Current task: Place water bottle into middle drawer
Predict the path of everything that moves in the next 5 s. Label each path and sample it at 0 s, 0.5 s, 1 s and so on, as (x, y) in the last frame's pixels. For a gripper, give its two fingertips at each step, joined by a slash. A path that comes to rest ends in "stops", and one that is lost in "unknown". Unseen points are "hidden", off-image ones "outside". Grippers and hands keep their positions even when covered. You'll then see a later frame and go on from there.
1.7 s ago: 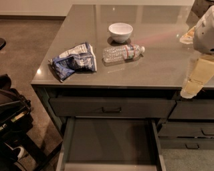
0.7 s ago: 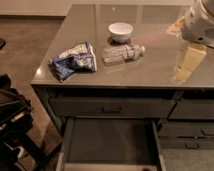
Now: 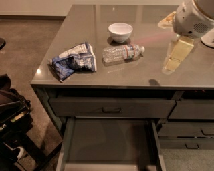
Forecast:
robot gripper: (167, 72)/(159, 25) (158, 63)/(150, 19) (149, 57)/(141, 16) (140, 56)/(131, 17) (131, 58)/(120, 23) (127, 61)/(117, 29) (124, 64)/(114, 34) (121, 67)/(111, 40) (120, 69)/(110, 44) (118, 70)/(109, 49) (116, 68)/(110, 52)

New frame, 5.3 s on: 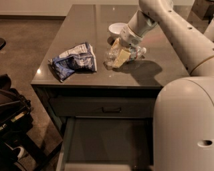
clear plastic water bottle: (124, 55) (124, 55) (128, 55) (135, 52) (147, 45) (145, 53) (143, 55) (138, 82) (132, 110) (131, 117) (128, 124)
robot gripper: (115, 66)/(111, 52) (115, 66)/(111, 53) (117, 66)/(114, 52) (122, 62)/(119, 48) (127, 53)/(128, 39) (121, 59)/(125, 43) (119, 60)/(124, 44) (114, 83)/(120, 69) (110, 106)/(117, 94) (111, 112)/(117, 100) (109, 118)/(115, 108)

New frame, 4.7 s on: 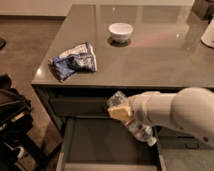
clear plastic water bottle: (131, 119) (126, 126) (122, 134) (120, 137) (118, 141) (115, 149) (112, 153) (110, 155) stops
robot gripper: (111, 114)/(117, 103) (108, 120)/(114, 111) (106, 127)/(111, 119) (105, 130)/(111, 123) (105, 134)/(110, 127) (102, 141)/(107, 134) (100, 145)/(105, 139) (98, 147)/(103, 142) stops

